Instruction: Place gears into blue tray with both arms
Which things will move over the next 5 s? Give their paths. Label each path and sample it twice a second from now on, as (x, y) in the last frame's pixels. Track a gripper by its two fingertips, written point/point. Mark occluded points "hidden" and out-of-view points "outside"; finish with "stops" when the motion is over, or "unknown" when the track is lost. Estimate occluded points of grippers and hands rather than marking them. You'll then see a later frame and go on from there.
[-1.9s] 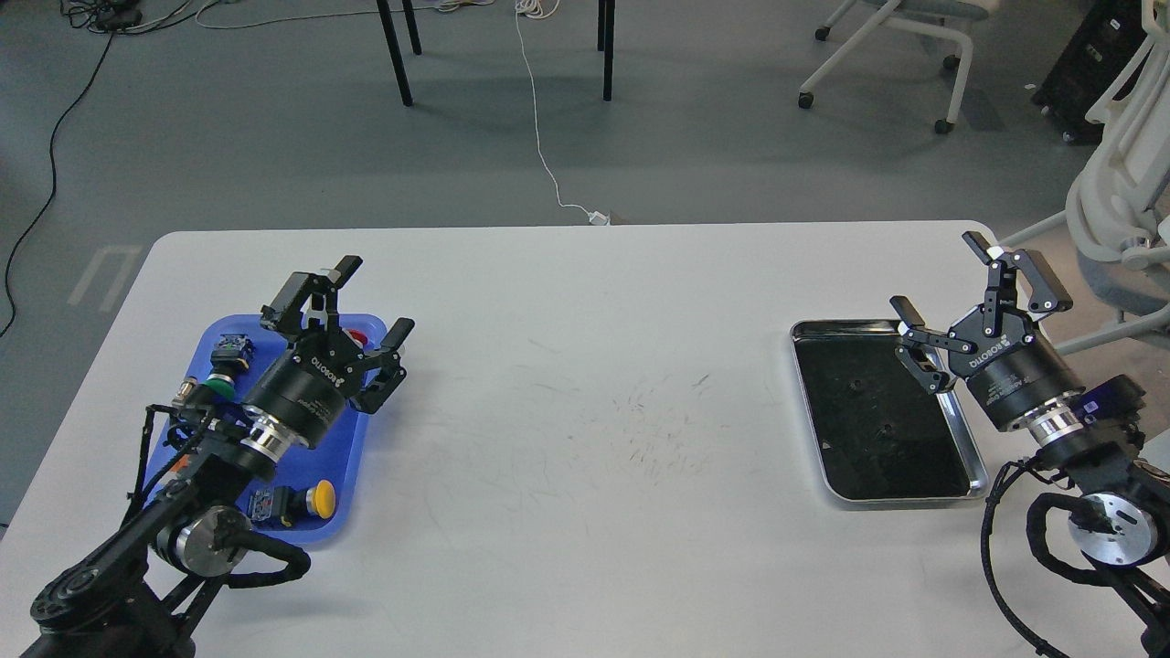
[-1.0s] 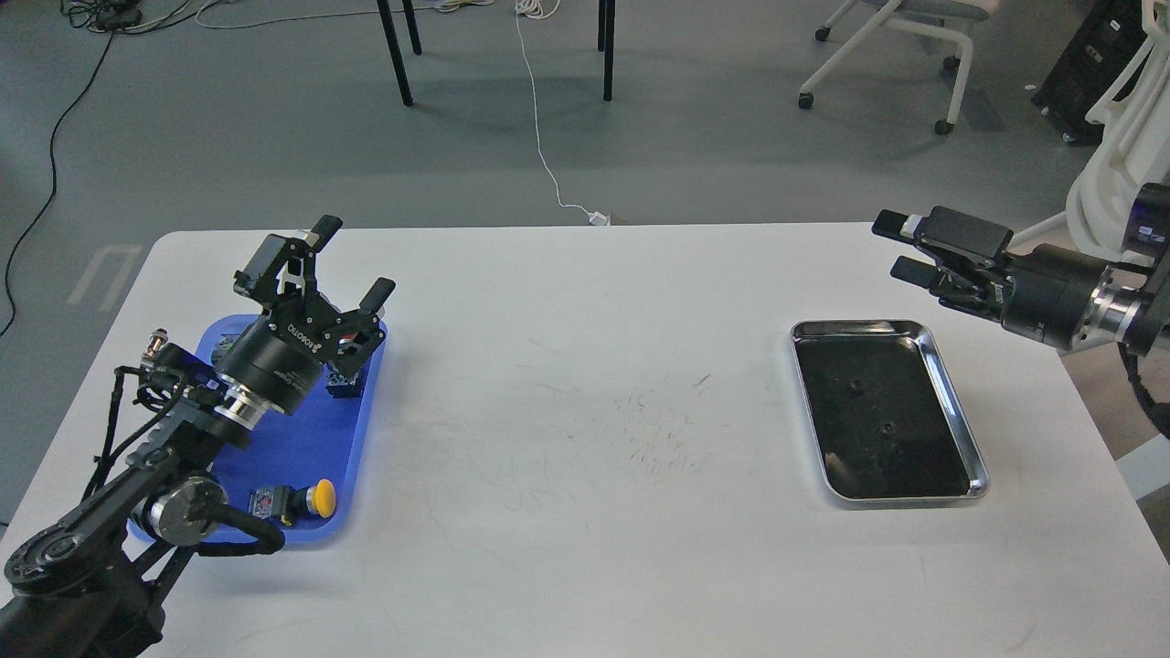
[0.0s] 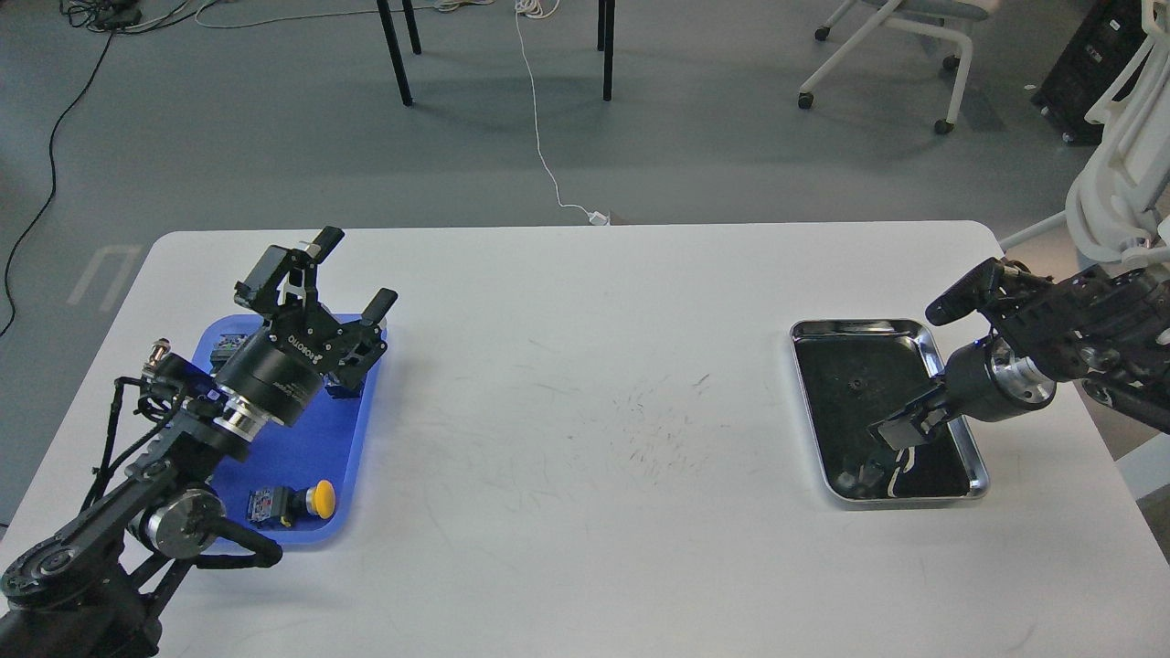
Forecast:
small black gear: hidden hidden hidden hidden (887, 430) (804, 394) (694, 358) (604, 441) (595, 453) hidden (596, 453)
robot's right gripper: (878, 432)/(912, 401) (862, 437)/(893, 407) (862, 441)/(889, 415) (870, 443)/(894, 421) (884, 438)/(890, 433) (878, 386)/(885, 379) (708, 346)/(713, 339) (582, 448)/(586, 439) (588, 466)/(600, 444) (585, 459)/(617, 404) (721, 215)/(750, 254)

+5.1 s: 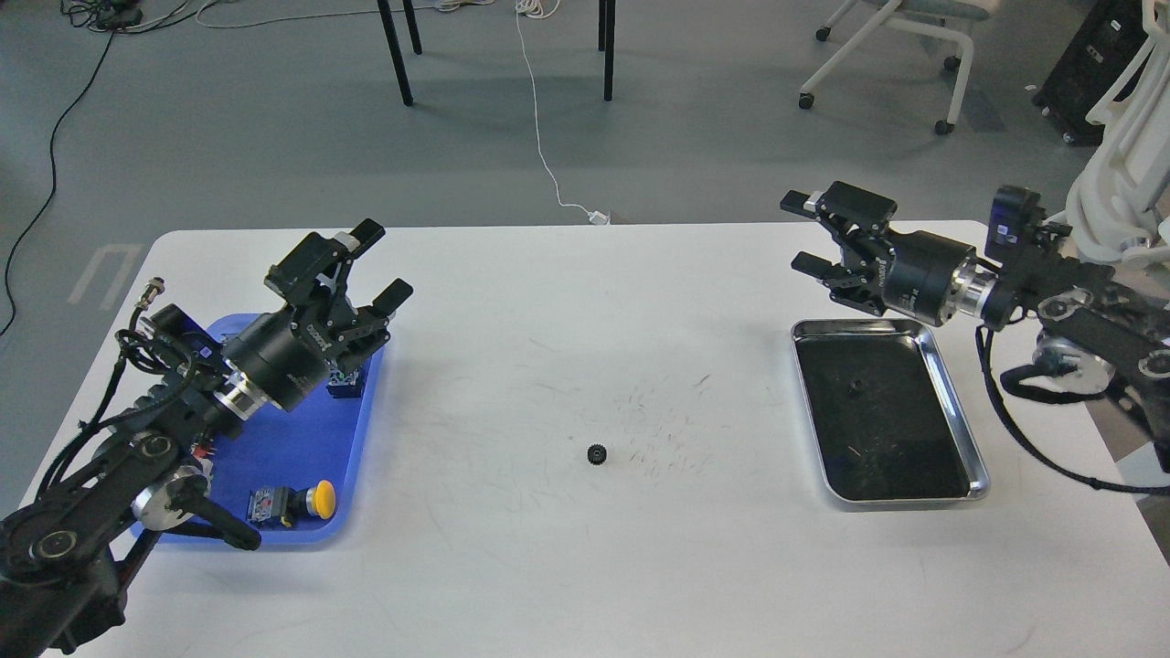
small black gear: (596, 453) (596, 453) (596, 453) (596, 453) (593, 449) (569, 415) (354, 409) (266, 444) (258, 451) stops
robot's left gripper: (362, 226)/(397, 284) (597, 356)/(555, 331) (606, 455)/(582, 396) (609, 481)/(592, 430) (604, 460)/(599, 449) (587, 433)/(584, 426) (348, 392)/(343, 386) (275, 451)/(266, 442) (284, 450)/(242, 405) (408, 228)/(385, 262) (331, 152)/(384, 214)
robot's right gripper: (765, 207)/(781, 259) (947, 222)/(898, 284) (964, 227)/(915, 289) (975, 227)/(927, 290) (973, 228)/(925, 291) (973, 228)/(925, 291) (954, 230)/(908, 293) (948, 229)/(902, 292) (948, 228)/(902, 291) (920, 242)/(889, 306) (875, 298)/(925, 312)

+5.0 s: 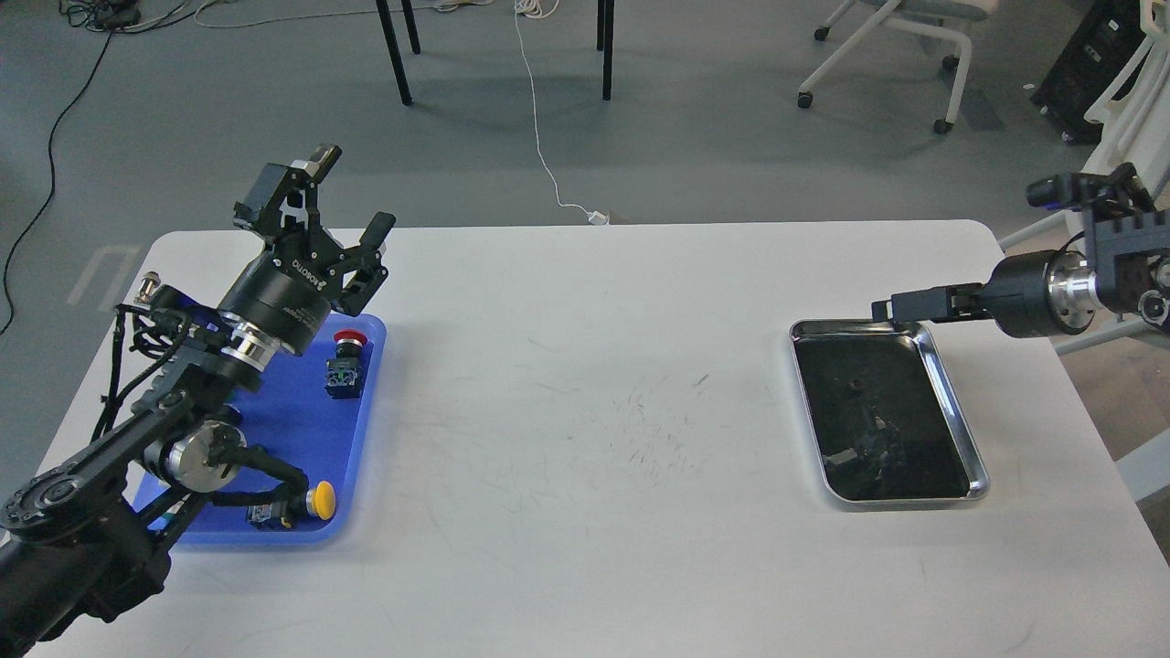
small black gear: (857, 386) (857, 386) (857, 386) (856, 386) (846, 389) (848, 346) (718, 352) (639, 393) (645, 409) hidden (623, 419)
robot's right gripper: (877, 307)/(932, 311) (836, 374)/(875, 344) (845, 397)/(877, 372) (851, 404)/(876, 386) (848, 395)/(861, 384) (842, 368)/(852, 360) (751, 333)/(761, 323) (639, 394)/(648, 384) (639, 418)/(650, 407) (619, 430)/(644, 406) (544, 382)/(596, 361)

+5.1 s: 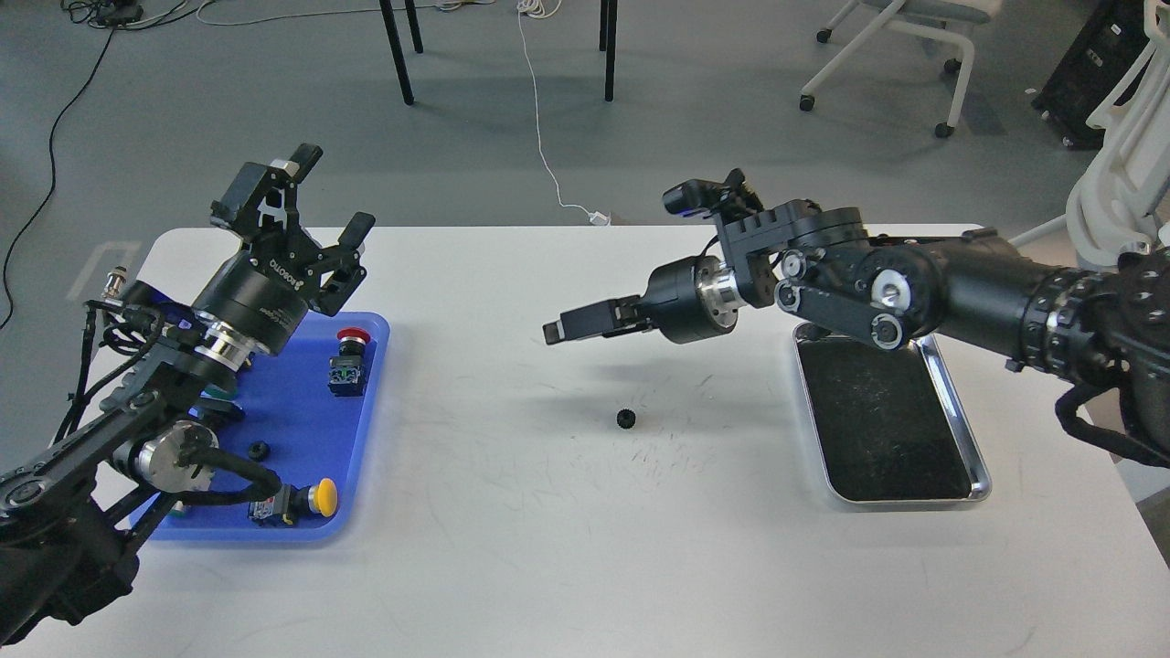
small black gear: (623, 419) (623, 419) (623, 419) (623, 419) (623, 419) (616, 410) (528, 356) (308, 397) (259, 406) (274, 408) (282, 411)
robot's left gripper: (312, 152)/(366, 215) (431, 209)/(441, 259) (602, 426)/(569, 372) (627, 438)/(609, 385) (626, 439)/(620, 421) (620, 435)/(618, 428) (553, 354)/(550, 346) (319, 411)/(314, 404) (267, 413)/(258, 405) (283, 418)/(267, 401) (309, 400)/(272, 363)
robot's right gripper: (552, 336)/(603, 330) (858, 178)/(828, 244) (988, 268)/(920, 321) stops

